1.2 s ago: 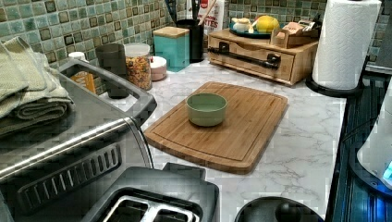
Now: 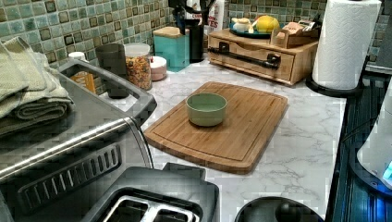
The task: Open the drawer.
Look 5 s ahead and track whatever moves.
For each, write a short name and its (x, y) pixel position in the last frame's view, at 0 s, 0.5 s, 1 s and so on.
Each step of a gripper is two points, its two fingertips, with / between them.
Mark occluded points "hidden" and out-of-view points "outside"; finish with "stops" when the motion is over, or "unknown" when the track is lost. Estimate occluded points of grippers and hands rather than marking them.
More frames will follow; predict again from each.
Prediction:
black robot gripper: (183, 35)/(201, 25) (196, 40)/(213, 29) (209, 46)/(225, 33) (222, 51)/(237, 37) (224, 54)/(237, 41) (229, 62)/(242, 50) (228, 62)/(242, 52) (222, 63)/(237, 53) (219, 68)/(235, 59) (222, 77)/(237, 67) (223, 78)/(239, 68)

